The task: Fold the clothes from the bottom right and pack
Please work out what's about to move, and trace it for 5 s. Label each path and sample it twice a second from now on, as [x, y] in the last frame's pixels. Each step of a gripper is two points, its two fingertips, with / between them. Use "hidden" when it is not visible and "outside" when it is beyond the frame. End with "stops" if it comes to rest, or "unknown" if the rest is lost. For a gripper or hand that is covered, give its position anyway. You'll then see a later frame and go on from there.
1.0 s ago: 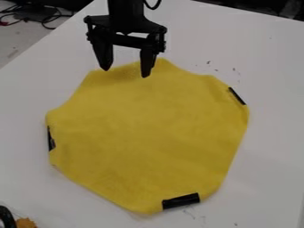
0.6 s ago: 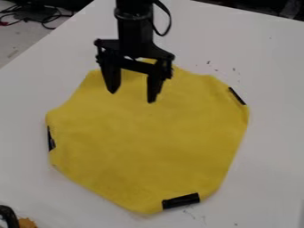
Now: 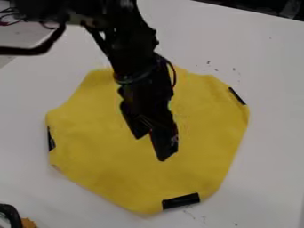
yellow cloth with black tape: [147, 135] [147, 135] [147, 135] [147, 135] [146, 133] [144, 126] [142, 116] [140, 109] [136, 96] [135, 91] [135, 91]
black robot gripper: [138, 139]/[162, 160] [147, 154]/[167, 178] [156, 170]/[171, 196] [165, 186]/[176, 214] [170, 196]/[174, 204] [160, 175]/[163, 181] [153, 127]/[156, 132] [140, 82]/[142, 85] [122, 58]/[125, 62] [118, 56]/[121, 59] [115, 49]/[124, 55]

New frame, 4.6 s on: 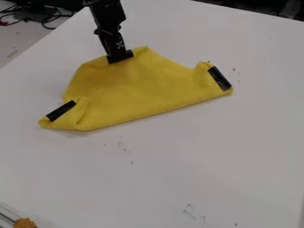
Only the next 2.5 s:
black robot gripper: [117, 55]/[120, 59] [115, 47]/[125, 53] [122, 46]/[142, 54] [139, 53]/[172, 62] [133, 58]/[168, 66] [109, 77]/[151, 84]

